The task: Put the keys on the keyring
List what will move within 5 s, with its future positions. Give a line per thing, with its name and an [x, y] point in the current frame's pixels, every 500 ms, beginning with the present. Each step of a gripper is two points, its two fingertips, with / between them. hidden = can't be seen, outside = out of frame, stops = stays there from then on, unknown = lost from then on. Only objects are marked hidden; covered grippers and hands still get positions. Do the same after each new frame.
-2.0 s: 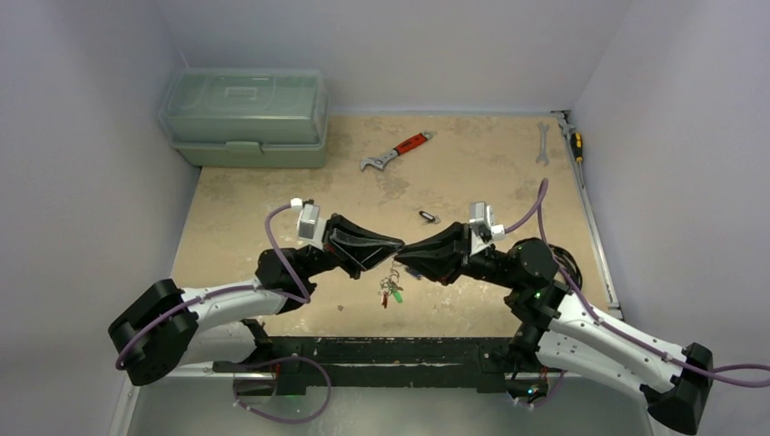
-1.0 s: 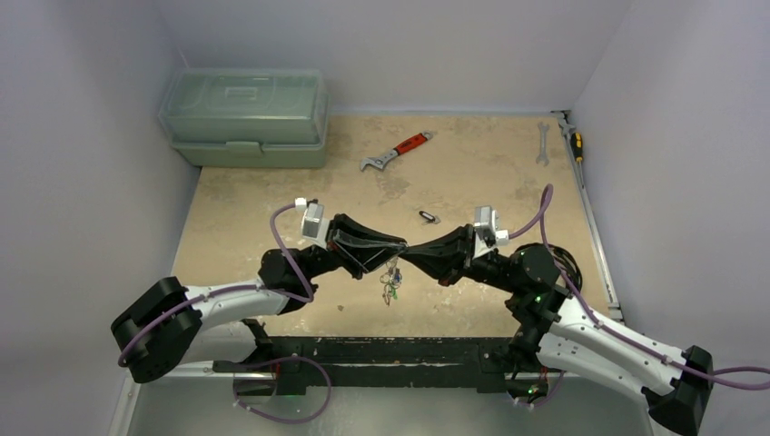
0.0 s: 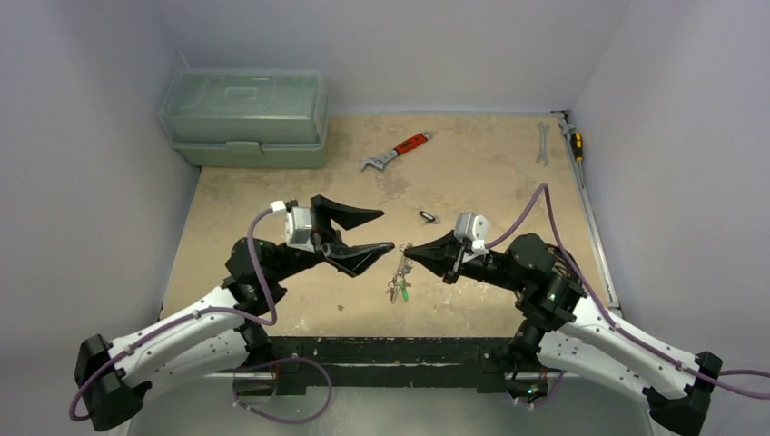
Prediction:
large metal keyring with tagged keys: [401, 275] [403, 283] [410, 296] [409, 295] [408, 296] [408, 296] [409, 295] [407, 286] [406, 278] stops
robot's left gripper: [384, 212]/[393, 242] [402, 227]/[401, 247] [410, 253]/[406, 266] [415, 260]/[411, 269] [416, 261]/[412, 274] [415, 267]/[414, 271] [415, 270]/[414, 272] [412, 259]/[412, 262] [413, 246]/[413, 248] stops
robot's right gripper: [405, 250]/[405, 250] [410, 258]/[410, 258] [413, 272]/[413, 271] [413, 272]/[413, 272] [412, 271]/[412, 271] [412, 270]/[412, 270] [414, 269]/[414, 268] [431, 257]/[440, 236] [421, 258]/[426, 244] [417, 258]/[420, 246] [408, 264]/[410, 253]

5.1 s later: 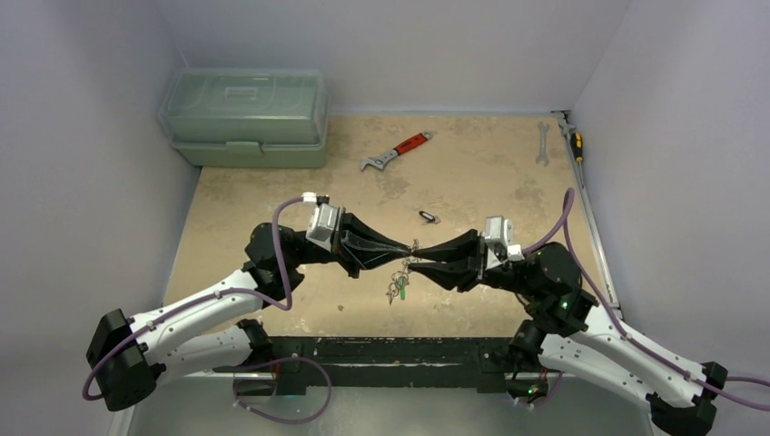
large metal keyring with tagged keys: [402, 275] [409, 282] [408, 283] [406, 283] [405, 283] [406, 280] [410, 270] [426, 247] [463, 215] [492, 211] [516, 219]
robot's left gripper: [411, 248]/[410, 250] [410, 251]/[410, 253] [411, 253]/[411, 255] [412, 254]/[411, 256] [413, 254]/[413, 257] [414, 242]/[410, 268] [392, 211]/[403, 248] [369, 203]/[397, 226] [400, 211]/[414, 240] [423, 208]/[428, 230] [429, 204]/[431, 228]
robot's right gripper: [408, 263]/[410, 253] [413, 261]/[415, 252] [412, 256]/[413, 251] [411, 256]/[411, 253] [409, 257]/[409, 257] [410, 256]/[410, 256] [413, 248]/[414, 248] [436, 220]/[436, 219] [483, 191]/[483, 191] [517, 186]/[518, 186] [541, 194]/[542, 194]

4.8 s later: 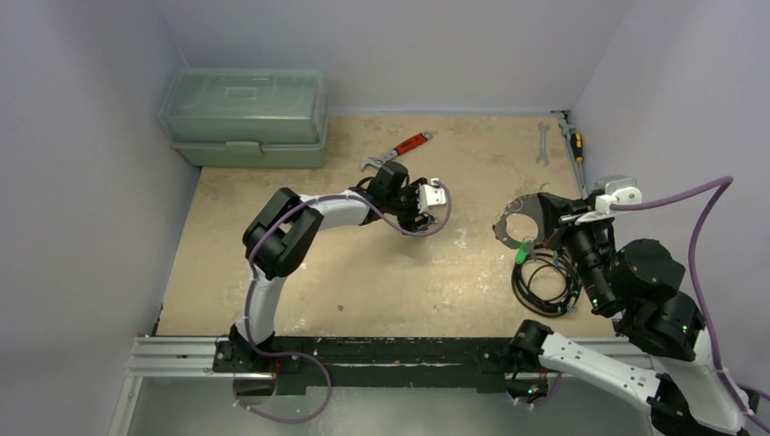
large metal keyring with tagged keys: [521, 224] [514, 219] [507, 226] [482, 223] [485, 225] [502, 234] [506, 240] [506, 245] [501, 245] stops
robot's left gripper: [425, 205]/[428, 228] [432, 214]/[432, 220] [423, 226]/[423, 227] [398, 236]/[405, 245] [431, 216]/[436, 236] [430, 211]/[430, 228] [435, 211]/[434, 224] [431, 206]/[431, 224] [420, 189]/[425, 202] [428, 212]/[432, 227] [429, 213]/[437, 220]
robot's right gripper: [541, 190]/[542, 190] [540, 198]/[540, 198] [536, 199]/[536, 199] [502, 203]/[502, 203] [508, 204]/[508, 204] [525, 212]/[525, 212] [527, 215]/[527, 215] [526, 216]/[526, 216] [519, 218]/[519, 218] stops

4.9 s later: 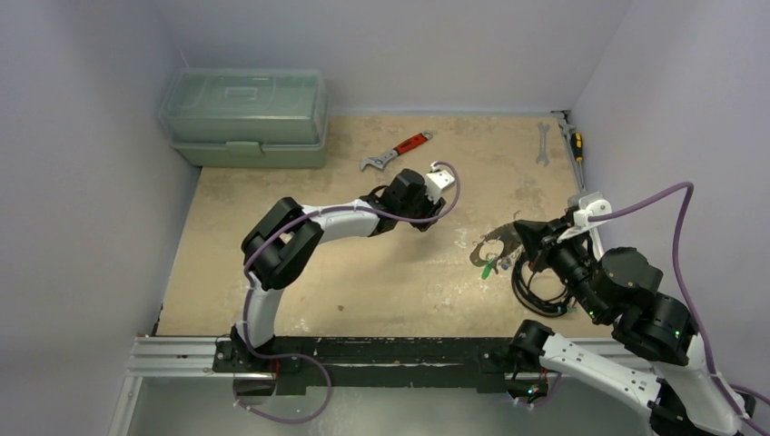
large metal keyring with tagged keys: [497, 246] [497, 246] [498, 246] [497, 246] [498, 247] [496, 246] [495, 245] [496, 246] [491, 247] [485, 249] [468, 248]
robot's left gripper: [428, 211]/[436, 220] [426, 210]/[433, 213] [424, 217]/[428, 219] [429, 214]/[434, 217] [427, 212]/[434, 216] [428, 212]/[433, 214] [428, 213]/[432, 216] [430, 214]/[431, 215] [428, 216]/[429, 217] [428, 212]/[430, 214] [414, 203]/[415, 204]
robot's right gripper: [516, 219]/[516, 219] [516, 219]/[516, 219] [516, 220]/[516, 220] [516, 221]/[516, 220] [516, 221]/[516, 221] [515, 221]/[515, 221] [515, 221]/[515, 221] [515, 221]/[515, 221] [513, 222]/[513, 222] [505, 223]/[505, 222] [481, 224]/[481, 224]

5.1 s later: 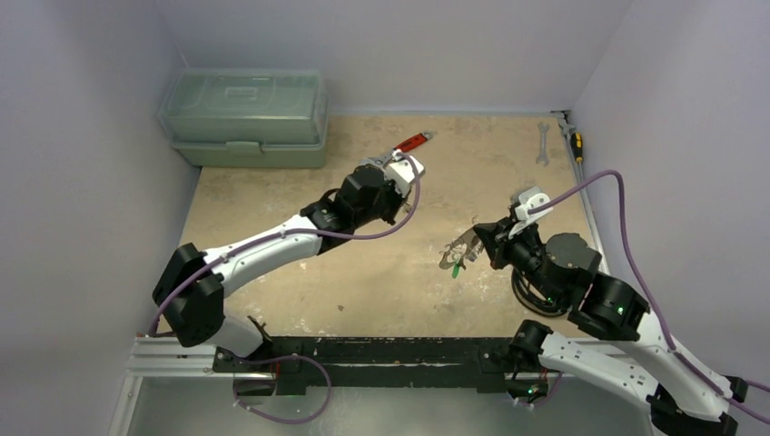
large metal keyring with tagged keys: [462, 248] [440, 255] [420, 265] [409, 273] [402, 279] [401, 282] [399, 281] [395, 282] stops
key with black tag: [407, 207] [386, 196] [390, 218] [393, 231] [396, 241] [395, 248] [395, 250] [395, 252] [394, 250] [393, 249] [395, 257]
robot's left gripper: [405, 197]/[407, 198] [389, 194]/[390, 196] [390, 214]/[390, 216] [393, 224]/[393, 226] [395, 235]/[395, 237] [394, 240]/[394, 242] [394, 244]/[394, 246] [393, 245]/[393, 247] [392, 240]/[392, 242] [391, 243]/[391, 246] [392, 249]/[392, 252]
robot's right gripper: [475, 224]/[475, 224] [449, 230]/[449, 230] [426, 242]/[426, 242] [410, 249]/[410, 249] [405, 255]/[405, 254] [403, 256]/[404, 256] [403, 256]/[403, 256] [401, 259]/[401, 258] stops

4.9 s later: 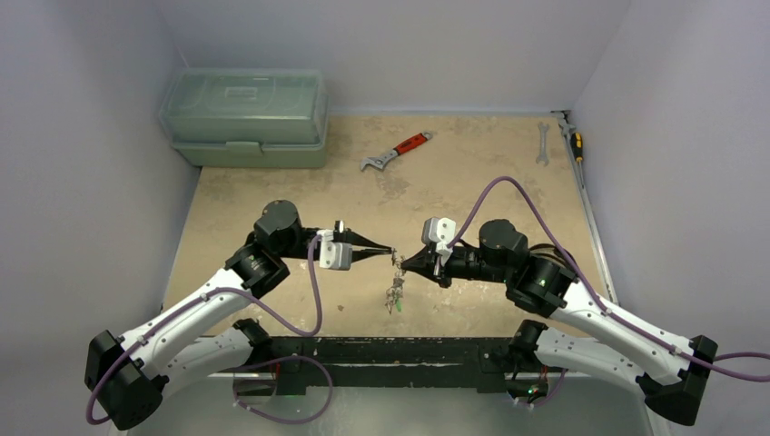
robot's left gripper: [392, 249]/[392, 251] [393, 256]/[393, 258] [393, 257]/[393, 260] [394, 258]/[393, 260] [394, 259]/[393, 261] [394, 259]/[393, 261] [394, 258]/[393, 261] [397, 238]/[391, 279] [397, 235]/[395, 265] [401, 237]/[400, 259] [401, 247]/[399, 262]

